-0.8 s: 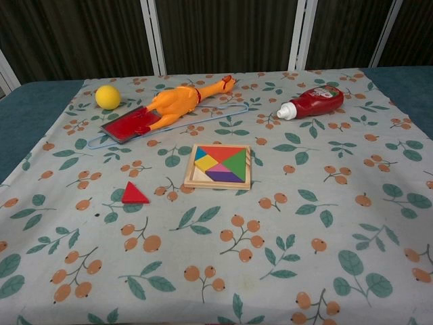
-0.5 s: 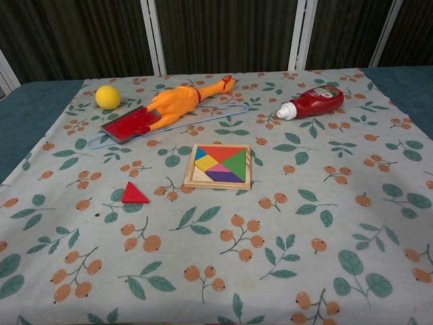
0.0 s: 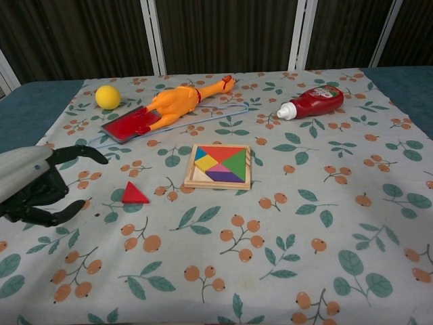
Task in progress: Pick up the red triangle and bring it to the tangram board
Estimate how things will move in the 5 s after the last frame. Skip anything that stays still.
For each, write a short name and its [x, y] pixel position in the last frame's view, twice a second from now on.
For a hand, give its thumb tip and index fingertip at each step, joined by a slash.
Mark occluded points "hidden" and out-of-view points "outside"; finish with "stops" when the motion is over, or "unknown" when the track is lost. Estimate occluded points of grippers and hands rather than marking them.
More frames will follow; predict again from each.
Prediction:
red triangle piece: [133, 195] [133, 195] [133, 195] [132, 195] [147, 186] [183, 175] [202, 172] [204, 173] [202, 173] stops
five-fingered robot hand: [83, 202]/[106, 162] [122, 201]/[136, 175] [126, 206]/[139, 183] [129, 205]/[138, 188] [145, 196]/[153, 180] [182, 184]/[189, 168] [202, 179]/[208, 165] [203, 180]/[209, 166] [200, 180]/[207, 165] [184, 174]/[197, 151] [168, 169]/[187, 136]

